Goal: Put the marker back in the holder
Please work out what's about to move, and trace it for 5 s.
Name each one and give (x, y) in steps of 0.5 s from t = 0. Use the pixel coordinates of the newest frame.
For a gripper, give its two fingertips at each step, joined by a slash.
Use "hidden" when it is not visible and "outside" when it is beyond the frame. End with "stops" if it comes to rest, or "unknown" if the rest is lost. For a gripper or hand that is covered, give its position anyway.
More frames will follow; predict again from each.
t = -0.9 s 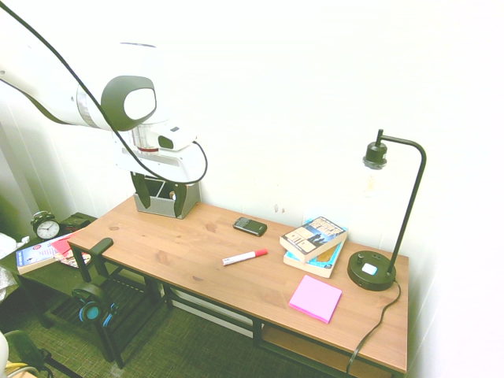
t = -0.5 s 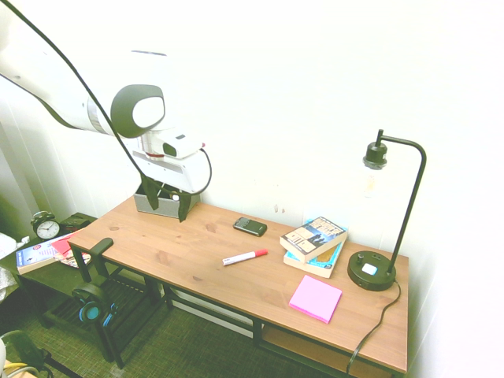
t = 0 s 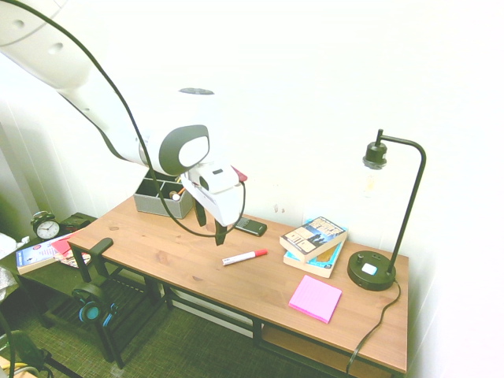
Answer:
white marker with red cap: (245, 257) (245, 257) (245, 257) (245, 257) (245, 257) (242, 254) (193, 202) (156, 173) (138, 178) (136, 191) (142, 194)
gripper: (222, 244)/(207, 225) (223, 259)/(213, 239) (229, 268)/(220, 248) (235, 271)/(226, 251) (235, 268)/(228, 253) (233, 265)/(229, 258) (198, 227)/(197, 224) (142, 172)/(141, 170) (125, 176)/(126, 174) (122, 187)/(122, 185) (126, 186)/(125, 177)

